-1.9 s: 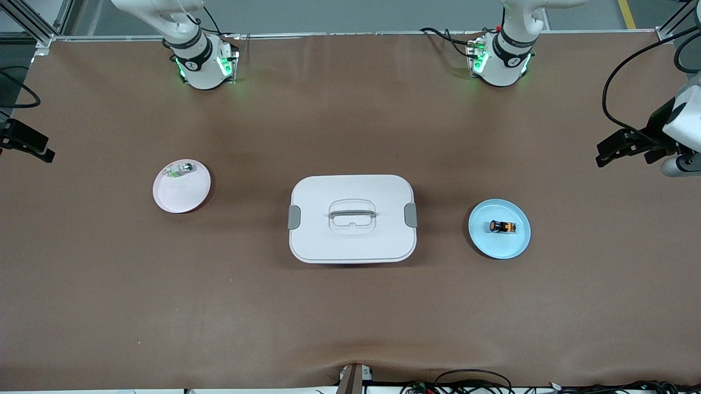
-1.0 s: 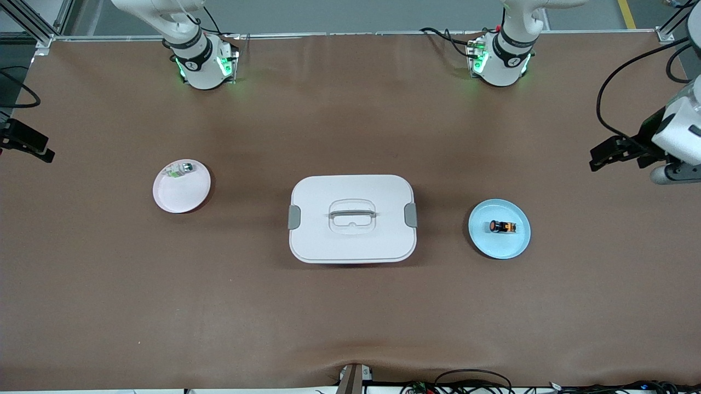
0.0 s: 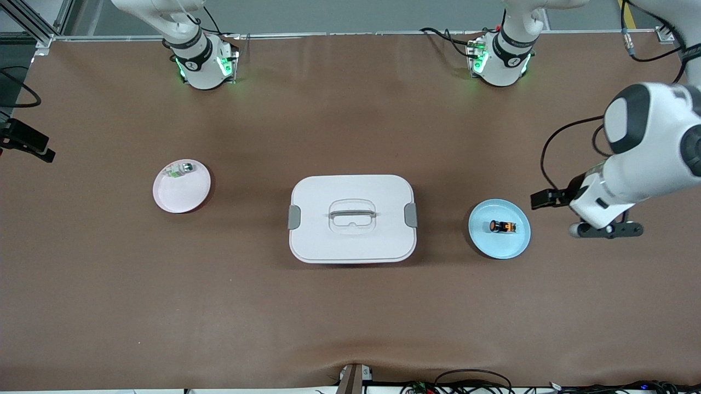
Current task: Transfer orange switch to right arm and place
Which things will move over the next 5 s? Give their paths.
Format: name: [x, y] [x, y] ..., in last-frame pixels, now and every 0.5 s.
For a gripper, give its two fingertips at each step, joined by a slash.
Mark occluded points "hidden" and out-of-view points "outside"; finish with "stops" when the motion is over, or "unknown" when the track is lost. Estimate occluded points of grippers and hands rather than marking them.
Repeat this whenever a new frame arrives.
orange and black switch: [503, 227] [503, 227] [503, 227] [503, 227] [503, 227] [503, 227] [503, 227] [502, 226] [501, 217] [495, 193] [473, 175]
robot's left gripper: [534, 206]/[570, 205] [510, 215]/[543, 216] [502, 217]/[532, 220] [495, 221]/[525, 226] [493, 221]/[521, 227] [491, 225]/[519, 231] [489, 227]/[514, 232] [490, 228]/[511, 232] [491, 222]/[512, 222] [487, 195]/[508, 188] [465, 189]/[479, 172]

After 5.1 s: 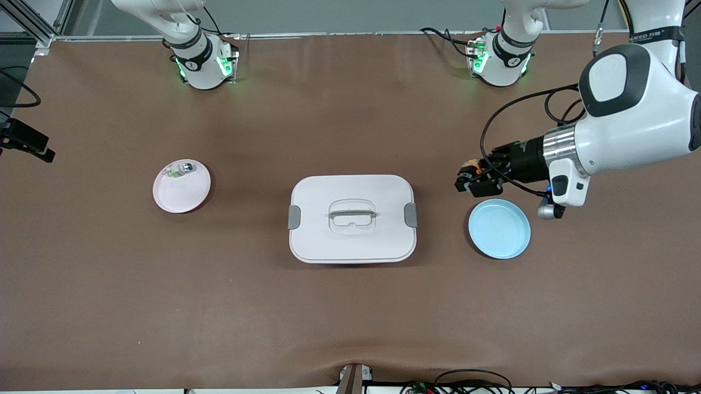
orange and black switch: [469, 172] [412, 153] [359, 135] [335, 129] stops
robot's left gripper: [457, 186]/[470, 168] [408, 179]/[413, 152] [353, 154]/[357, 126] [326, 151]/[331, 125] stops
robot's right gripper: [1, 155]/[50, 158] [1, 155]/[50, 158] outside/[49, 161] [5, 164]/[55, 165] [98, 170]/[139, 162] [157, 176]/[184, 168] [218, 162]/[245, 155] [268, 153]/[297, 145] [297, 152]/[327, 141] [311, 150]/[341, 140] [316, 146]/[347, 135]

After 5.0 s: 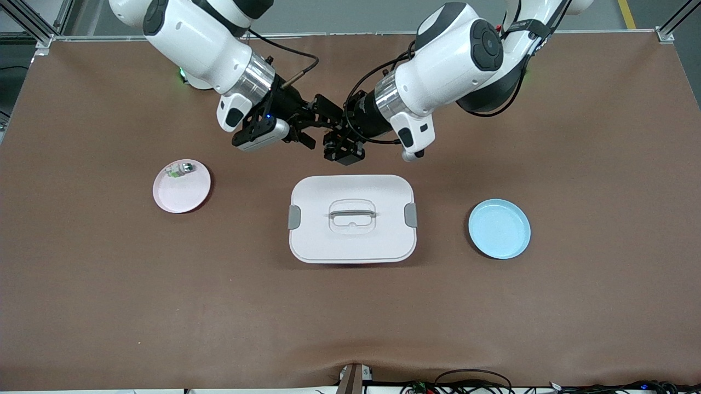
orange and black switch: [333, 131] [332, 132] [321, 141] [310, 149] [299, 158] [257, 169] [214, 181] [177, 191] [182, 190] [172, 189] [176, 188]
robot's left gripper: [328, 157]/[332, 130] [327, 157]/[332, 130] [327, 157]/[332, 130] [329, 161]/[335, 126] [337, 162]/[341, 126] [382, 164]/[384, 125] [412, 152]/[426, 119] [447, 133]/[480, 118] [525, 142]/[564, 139] [579, 151]/[621, 151] [583, 155]/[623, 156]
robot's right gripper: [316, 146]/[347, 135] [329, 144]/[342, 141] [329, 144]/[342, 141] [328, 145]/[341, 142] [296, 155]/[310, 148] [249, 171]/[262, 160] [205, 186]/[215, 173] [168, 202]/[174, 187] [176, 199]/[181, 186] [166, 197]/[171, 184] [171, 195]/[177, 183]

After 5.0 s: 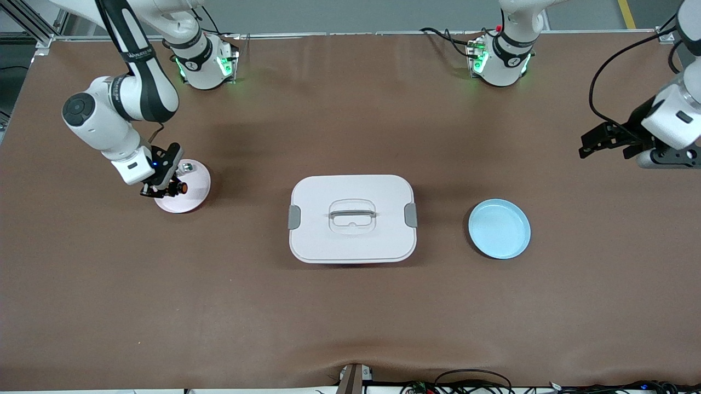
robot's left gripper: [582, 155]/[623, 155] [583, 147]/[624, 148] [605, 151]/[647, 150] [617, 173]/[659, 174] [616, 195]/[658, 195] [613, 194]/[656, 192] [606, 190]/[649, 190] [601, 154]/[646, 155] [599, 142]/[644, 143] stops
robot's right gripper: [171, 195]/[177, 183] [173, 195]/[179, 184] [176, 195]/[181, 185] [174, 195]/[179, 184] [179, 194]/[184, 184] [177, 198]/[185, 181] [175, 202]/[187, 178] [158, 205]/[174, 179] [127, 209]/[152, 186] [101, 205]/[135, 193] [75, 203]/[111, 201]

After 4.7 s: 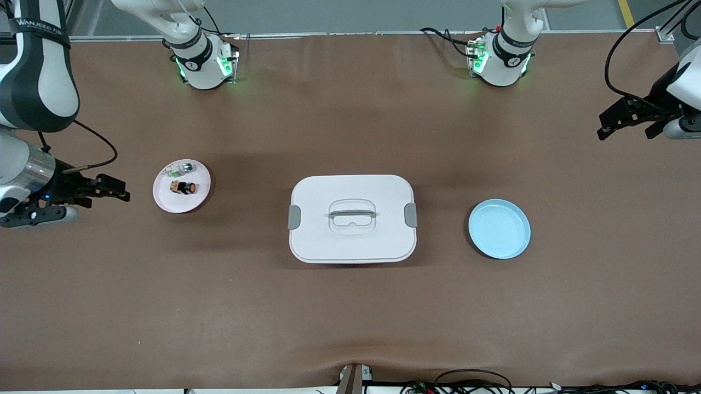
robot's right gripper: [91, 204]/[126, 198] [53, 202]/[91, 201] [19, 203]/[68, 201] [21, 197]/[68, 196] [25, 180]/[70, 179] [23, 162]/[68, 161] [27, 148]/[72, 146] [20, 124]/[66, 122] [19, 124]/[66, 122] [11, 134]/[59, 132] [10, 139]/[58, 138]

